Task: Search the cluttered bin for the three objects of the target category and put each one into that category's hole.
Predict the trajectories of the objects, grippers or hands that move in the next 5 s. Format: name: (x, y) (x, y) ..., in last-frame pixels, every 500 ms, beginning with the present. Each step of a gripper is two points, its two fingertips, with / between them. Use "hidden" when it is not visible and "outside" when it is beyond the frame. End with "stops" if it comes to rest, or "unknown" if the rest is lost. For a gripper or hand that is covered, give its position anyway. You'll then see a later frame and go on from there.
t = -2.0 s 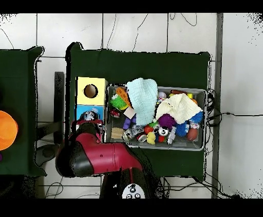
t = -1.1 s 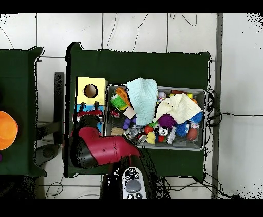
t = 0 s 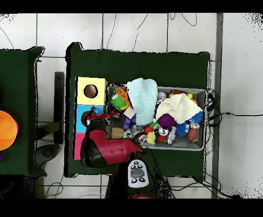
gripper: (96, 107)/(105, 106) (96, 107)/(105, 106) (96, 108)/(105, 107) (95, 111)/(104, 110) (92, 110)/(101, 110) (93, 111)/(102, 111) (97, 112)/(106, 112) (95, 112)/(104, 112) (95, 113)/(103, 112) (94, 116)/(103, 116) (92, 118)/(101, 119)

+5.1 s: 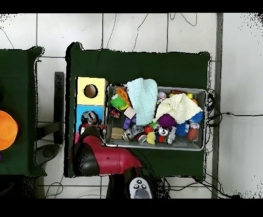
crushed clear plastic bottle: (90, 118) (87, 118) (85, 120) (86, 119) (87, 117) stops
gripper: (91, 119)/(100, 119) (87, 120)/(96, 120) (83, 121)/(92, 121) (86, 122)/(95, 122) (88, 120)/(96, 119) (88, 119)/(97, 118) (90, 116)/(99, 116) (91, 116)/(100, 116) (95, 118)/(95, 118) (92, 120)/(92, 120) (88, 126)/(88, 126)

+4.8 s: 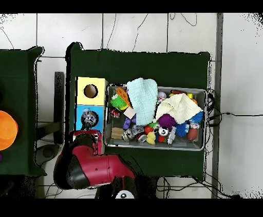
gripper: (89, 123)/(89, 123) (89, 126)/(89, 126) (93, 123)/(93, 123) (93, 122)/(93, 122) (96, 123)/(96, 123) (95, 126)/(95, 126) (93, 124)/(93, 124) (93, 125)/(93, 125) (97, 124)/(97, 124) (115, 117)/(115, 117) (142, 115)/(142, 115)

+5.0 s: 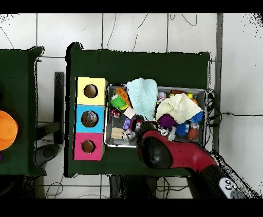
cream cloth: (178, 108) (178, 108) (178, 108) (178, 108) (178, 108) (178, 108) (178, 108) (178, 108) (176, 108) (174, 107) (165, 105)
purple spiky ball: (167, 122) (167, 122) (167, 122) (167, 122) (167, 122) (167, 122) (167, 122) (166, 122) (165, 123) (165, 122) (158, 120)
gripper: (142, 115)/(142, 115) (155, 121)/(155, 121) (155, 116)/(155, 116) (157, 109)/(157, 109) (165, 101)/(173, 100) (172, 97)/(180, 95) (177, 98)/(185, 96) (176, 108)/(184, 106) (169, 112)/(177, 109) (171, 107)/(172, 107) (163, 104)/(163, 104)

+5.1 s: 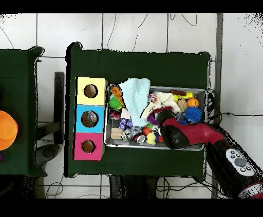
cream cloth: (162, 104) (152, 104) (144, 106) (139, 109) (136, 111) (134, 113) (131, 113) (132, 113) (135, 114) (143, 117) (146, 118)
light blue cloth: (136, 99) (133, 100) (128, 100) (123, 101) (122, 101) (122, 101) (120, 101) (119, 100) (120, 100) (122, 102) (123, 104)
purple spiky ball: (155, 119) (151, 120) hidden hidden hidden hidden hidden hidden hidden hidden (147, 134)
yellow ball: (173, 99) (170, 105) stops
brown stick: (178, 93) (169, 95) stops
gripper: (157, 102)/(157, 102) (147, 103)/(148, 103) (140, 107)/(140, 107) (136, 111)/(136, 111) (135, 113)/(135, 113) (133, 114)/(133, 114) (131, 115)/(131, 115) (127, 115)/(135, 115) (130, 114)/(137, 115) (142, 120)/(150, 120) (155, 125)/(163, 126)

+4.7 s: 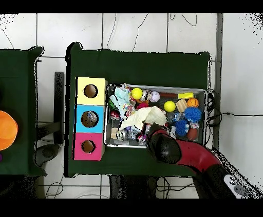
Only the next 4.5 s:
cream cloth: (145, 118) (146, 118) (147, 118) (148, 116) (150, 115) (151, 114) (152, 114) (152, 112) stops
purple spiky ball: (146, 134) (147, 134) (149, 133) (151, 131) (152, 130) (152, 129) (153, 129) (153, 128) stops
yellow ball: (170, 106) (170, 106) (170, 106) (170, 105) (172, 103) stops
gripper: (147, 122)/(155, 123) (156, 125)/(164, 126) (159, 121)/(166, 122) (160, 116)/(167, 115) (163, 112)/(170, 112) (165, 114)/(172, 114) (169, 114)/(176, 113) (169, 110)/(177, 110) (171, 104)/(178, 103) (173, 102)/(181, 101)

